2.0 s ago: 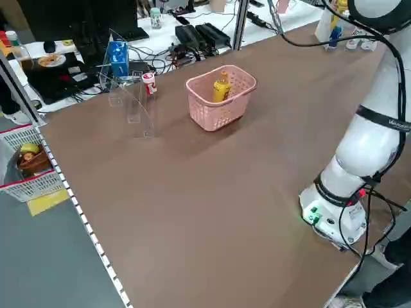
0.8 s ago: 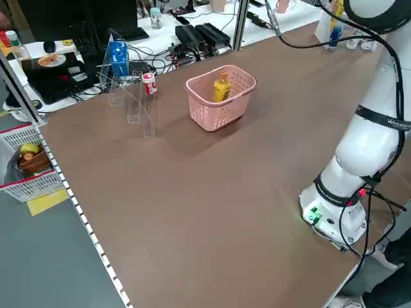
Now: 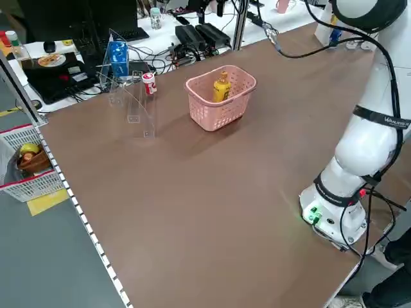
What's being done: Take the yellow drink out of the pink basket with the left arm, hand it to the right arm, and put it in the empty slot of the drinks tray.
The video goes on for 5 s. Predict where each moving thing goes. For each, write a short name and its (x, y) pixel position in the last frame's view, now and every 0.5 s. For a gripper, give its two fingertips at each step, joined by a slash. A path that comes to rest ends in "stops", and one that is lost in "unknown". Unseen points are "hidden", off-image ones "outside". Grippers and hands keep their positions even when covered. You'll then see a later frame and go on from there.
left gripper: (202, 21)/(220, 16) (206, 36)/(223, 31) (209, 48)/(226, 42) (211, 53)/(227, 47) (212, 56)/(228, 48) (213, 61)/(228, 53) (214, 69)/(227, 60) (216, 73)/(228, 65) (217, 78)/(228, 70) stops

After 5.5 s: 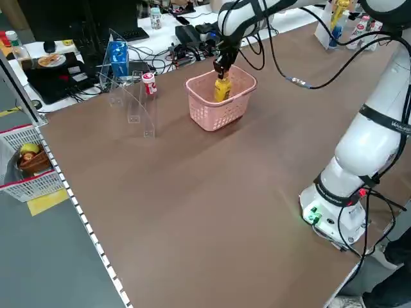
yellow drink bottle: (222, 92) (225, 80) (228, 68) (241, 55) (257, 41) (272, 31) (283, 35) (295, 38) (297, 44) (298, 49) (299, 55)
left gripper: (220, 78)/(225, 73) (223, 63)/(229, 58) (227, 47)/(232, 43) (240, 33)/(246, 29) (257, 19)/(262, 15) (272, 8)/(278, 5) (285, 13)/(291, 11) (297, 19)/(303, 16) (300, 25)/(305, 23) (302, 32)/(307, 29) (304, 39)/(308, 36)

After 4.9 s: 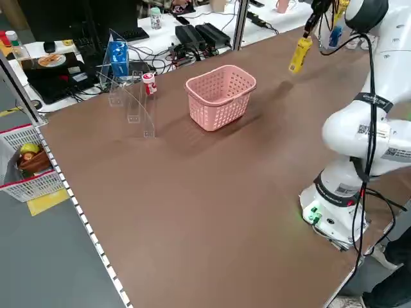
yellow drink bottle: (300, 54) (298, 59) (296, 64) stops
left gripper: (304, 38)/(308, 35) (302, 44)/(306, 40) (300, 48)/(304, 43) (299, 42)/(303, 36) outside outside outside outside outside outside outside

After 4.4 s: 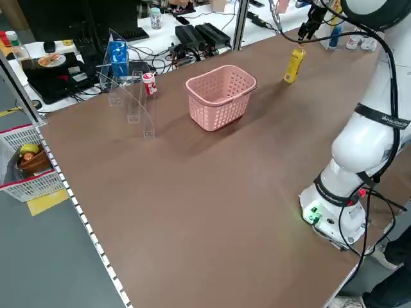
yellow drink bottle: (295, 64) (295, 64) (297, 59) (301, 51) (305, 43) (317, 31) (330, 19) (341, 10) (346, 7) (349, 6) (351, 6)
right gripper: (299, 42)/(309, 38) (299, 46)/(306, 43) (301, 42)/(307, 39) (305, 34)/(311, 31) (309, 25)/(315, 22) outside outside outside outside outside outside

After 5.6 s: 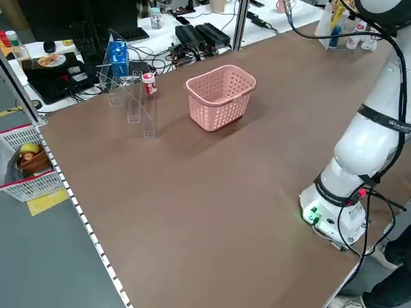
yellow drink bottle: (353, 6) (353, 8) (354, 9) (354, 11) (354, 13) (354, 15) stops

